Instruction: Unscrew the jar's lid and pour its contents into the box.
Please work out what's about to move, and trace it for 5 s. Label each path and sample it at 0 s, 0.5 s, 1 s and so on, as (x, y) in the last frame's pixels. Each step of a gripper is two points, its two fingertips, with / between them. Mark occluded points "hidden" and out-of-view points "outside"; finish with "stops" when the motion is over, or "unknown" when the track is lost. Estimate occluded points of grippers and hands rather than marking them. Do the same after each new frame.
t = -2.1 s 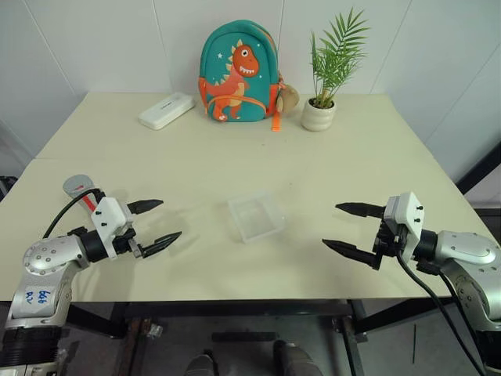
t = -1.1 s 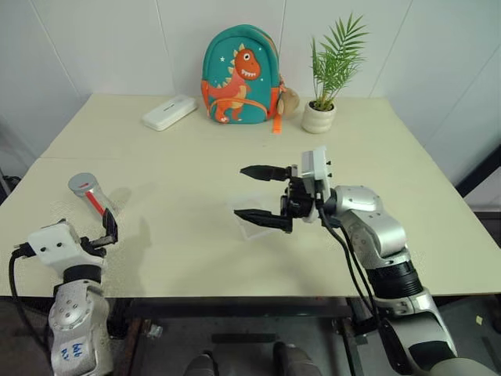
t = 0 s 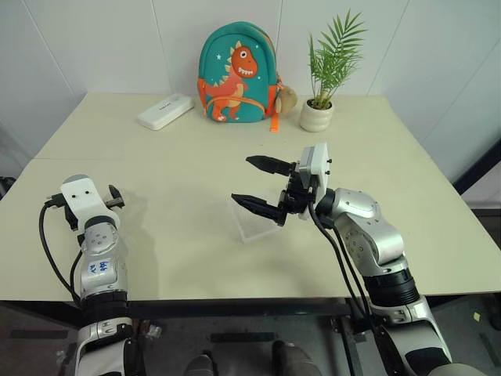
silver jar with red stripe: (89, 201) (103, 194) (190, 186) (224, 195) (226, 195) (226, 195) (229, 200) (233, 208) (228, 199) stops
grey lid with red mark: (78, 186) (93, 178) (186, 168) (222, 176) (224, 176) (225, 176) (227, 179) (231, 184) (225, 176) stops
left gripper: (69, 193)/(110, 185) (88, 188)/(112, 182) (185, 174)/(204, 186) (224, 182)/(233, 202) (226, 183)/(236, 201) (227, 183)/(238, 200) (232, 186)/(242, 205) (240, 192)/(248, 214) (234, 184)/(243, 204) (235, 183)/(243, 203) (234, 181)/(244, 200)
right gripper: (245, 159)/(231, 196) (247, 159)/(232, 194) (250, 150)/(231, 182) (222, 160)/(201, 190) (227, 157)/(205, 184) (227, 161)/(210, 184) (225, 163)/(216, 189) (224, 162)/(225, 198) (224, 144)/(217, 180) (211, 153)/(202, 191) (248, 143)/(236, 175)

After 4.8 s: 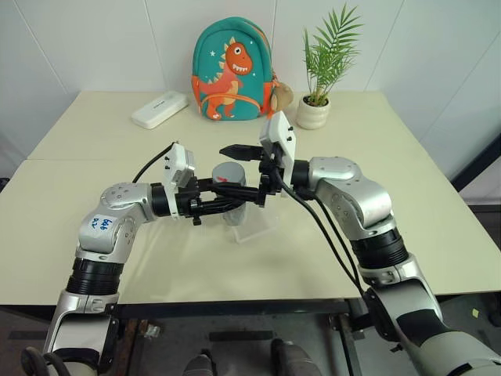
right gripper: (218, 151)/(209, 188) (270, 135)/(257, 165) (237, 141)/(227, 176) (218, 147)/(206, 182) (221, 149)/(211, 183) (275, 140)/(263, 166) (227, 141)/(214, 175) (209, 148)/(197, 182) (220, 148)/(209, 183) (229, 149)/(219, 183) (236, 144)/(227, 178)

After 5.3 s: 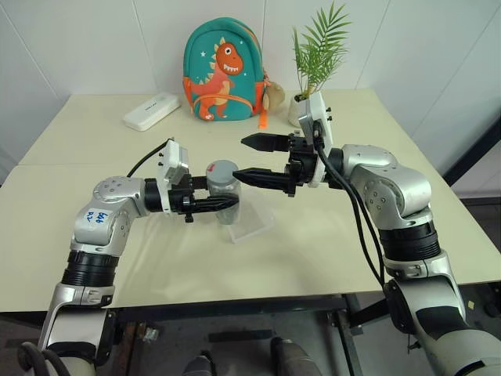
silver jar with red stripe: (225, 197) (227, 195) (227, 194) (227, 191) (221, 192) (219, 191) (207, 173) (198, 147) (214, 138) (233, 151) (209, 155)
grey lid with red mark: (222, 172) (225, 171) (224, 167) (225, 117) (306, 173) (335, 205) (335, 213) stops
left gripper: (231, 181)/(240, 201) (233, 179)/(241, 200) (233, 178)/(241, 199) (233, 178)/(241, 197) (227, 179)/(235, 198) (225, 178)/(233, 196) (213, 161)/(222, 179) (205, 143)/(210, 145) (222, 140)/(225, 129) (241, 148)/(249, 151) (212, 149)/(225, 157)
right gripper: (240, 141)/(232, 174) (216, 150)/(208, 185) (212, 152)/(203, 184) (213, 108)/(205, 119) (304, 163)/(288, 172) (343, 185)/(321, 195) (324, 182)/(306, 206) (308, 182)/(295, 216) (314, 185)/(297, 214) (313, 184)/(295, 210) (314, 187)/(297, 214)

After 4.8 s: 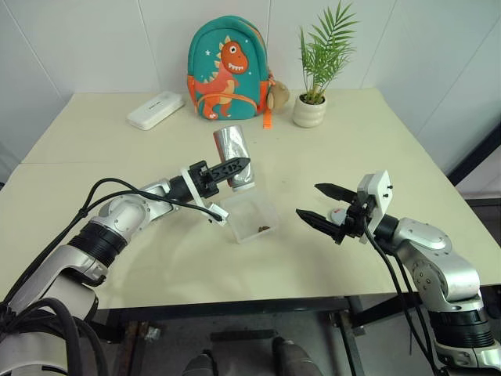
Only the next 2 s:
silver jar with red stripe: (234, 157) (172, 150) (152, 161) (139, 173) (126, 185)
left gripper: (243, 156)/(250, 160) (167, 139)/(188, 152) (129, 163)/(158, 169) (99, 189)/(136, 191) (69, 215)/(114, 214)
right gripper: (314, 186)/(296, 210) (314, 190)/(297, 219) (307, 186)/(292, 217) (301, 184)/(287, 217) (295, 183)/(282, 216)

